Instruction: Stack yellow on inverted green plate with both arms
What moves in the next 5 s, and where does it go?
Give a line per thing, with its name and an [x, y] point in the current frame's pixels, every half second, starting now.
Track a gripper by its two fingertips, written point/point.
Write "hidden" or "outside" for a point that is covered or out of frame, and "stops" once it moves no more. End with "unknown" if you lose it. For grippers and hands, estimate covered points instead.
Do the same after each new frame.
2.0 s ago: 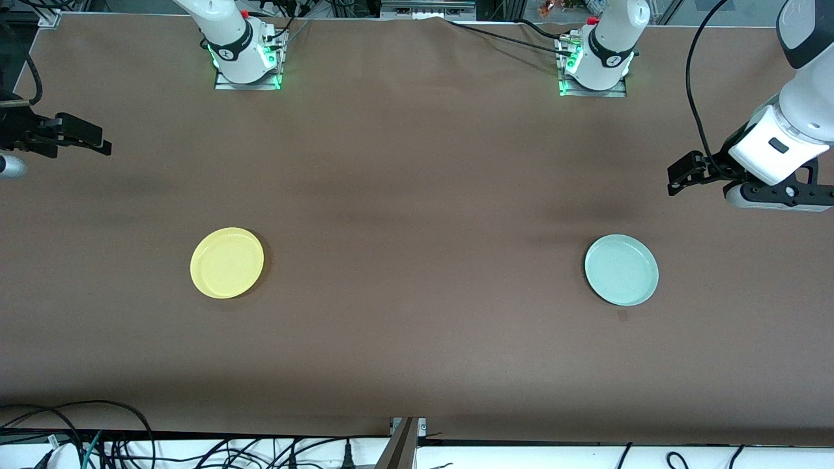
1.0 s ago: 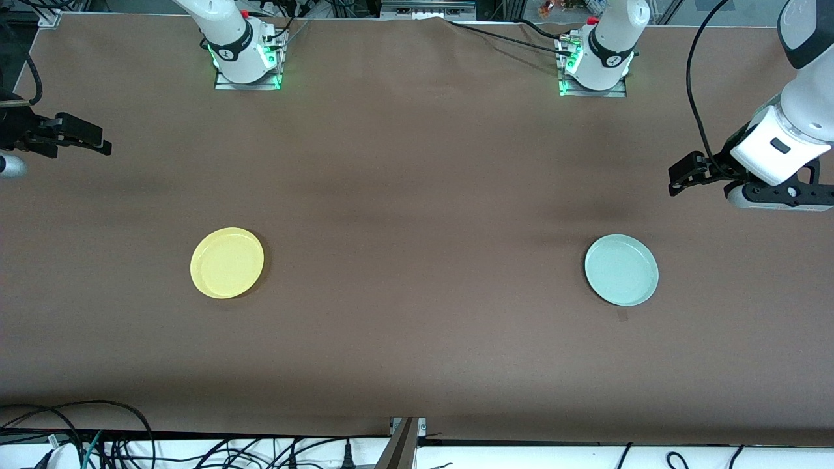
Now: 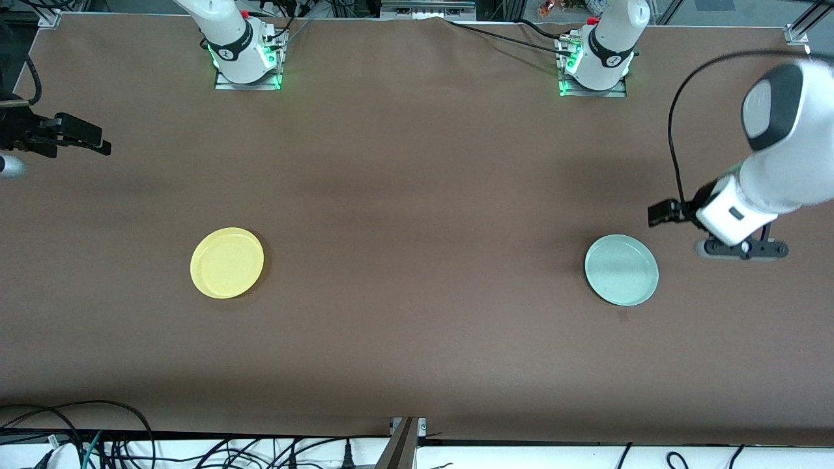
pale green plate: [622, 270] [622, 270] [622, 270] [622, 270] [620, 268] [616, 264] [612, 260] [583, 244] [548, 225] [514, 208] [504, 217]
robot's left gripper: [651, 222]/[696, 224] [643, 261]/[682, 271] [633, 269]/[667, 284] [639, 277]/[671, 295] [638, 279]/[662, 292] [648, 284]/[649, 285] [646, 281]/[647, 282] [631, 256]/[633, 256] [577, 225]/[578, 226] [531, 211]/[532, 211] [507, 214]/[508, 215]

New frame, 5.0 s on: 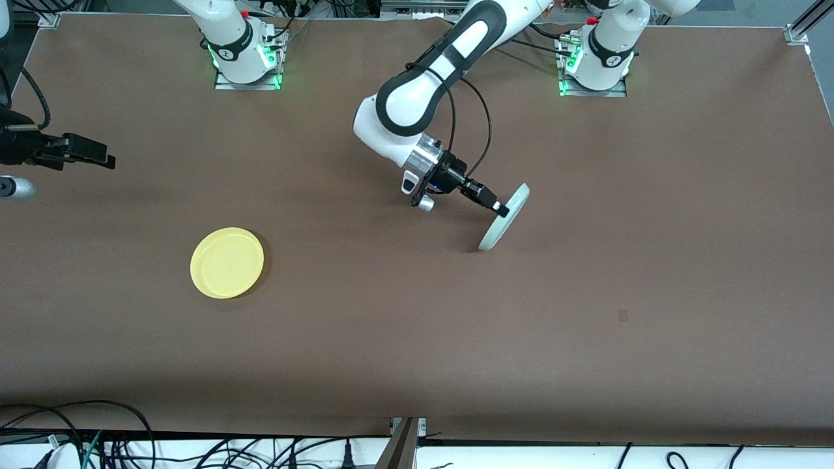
pale green plate: [504, 216] [488, 229] [472, 224] [459, 223] [447, 222] [447, 231] stops
yellow plate: [227, 263] [227, 263] [227, 263] [227, 263] [227, 263] [227, 263] [227, 262] [227, 253] [247, 254] [308, 250] [387, 240]
robot's left gripper: [508, 213]/[508, 214] [491, 220]/[491, 220] [470, 213]/[471, 213] [452, 209]/[455, 208] [417, 206]/[441, 210] [418, 237]/[457, 237] [538, 283]/[585, 280] [642, 241]/[696, 240] [670, 200]/[722, 198] [676, 173]/[728, 172] [671, 170]/[723, 170]
robot's right gripper: [64, 165]/[111, 163] [67, 181]/[111, 183] [106, 218]/[145, 221] [151, 232]/[184, 236] [171, 235]/[200, 241] [184, 243]/[210, 247] [187, 249]/[203, 249] [195, 252]/[196, 252] [212, 260]/[213, 260] [272, 253]/[273, 253] [352, 237]/[353, 237]

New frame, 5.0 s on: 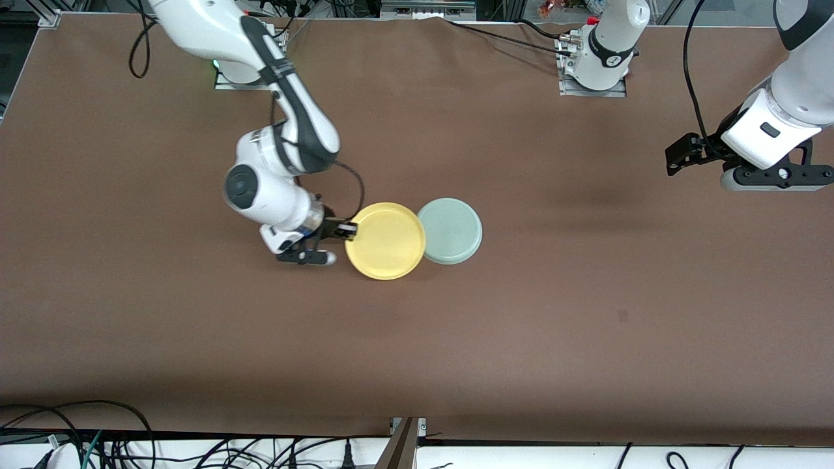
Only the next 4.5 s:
yellow plate: [384, 241] [431, 230] [444, 224] stops
robot's left gripper: [671, 170]/[723, 170] [676, 171]/[730, 172] [687, 174]/[740, 173] [698, 177]/[752, 175] stops
robot's right gripper: [348, 238]/[349, 238] [401, 224]/[402, 224] [409, 219]/[410, 219] [413, 217]/[414, 217] [407, 220]/[417, 221] [345, 232]/[380, 235] [231, 236]/[272, 234] [153, 213]/[197, 210] [53, 168]/[106, 164] [30, 126]/[84, 124]

